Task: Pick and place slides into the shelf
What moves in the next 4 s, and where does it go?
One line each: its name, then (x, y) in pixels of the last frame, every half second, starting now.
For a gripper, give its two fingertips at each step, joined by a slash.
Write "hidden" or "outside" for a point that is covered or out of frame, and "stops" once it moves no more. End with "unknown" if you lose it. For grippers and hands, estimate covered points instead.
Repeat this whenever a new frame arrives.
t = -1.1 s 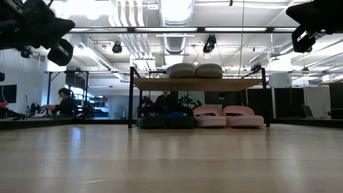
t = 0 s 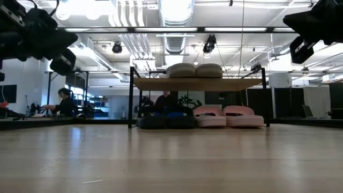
robot's left gripper: (74, 41)/(74, 41) (74, 28)/(74, 28) (76, 34)/(76, 34) (77, 44)/(77, 44) (78, 47)/(78, 47) stops
robot's right gripper: (285, 20)/(285, 20) (280, 28)/(280, 28) stops

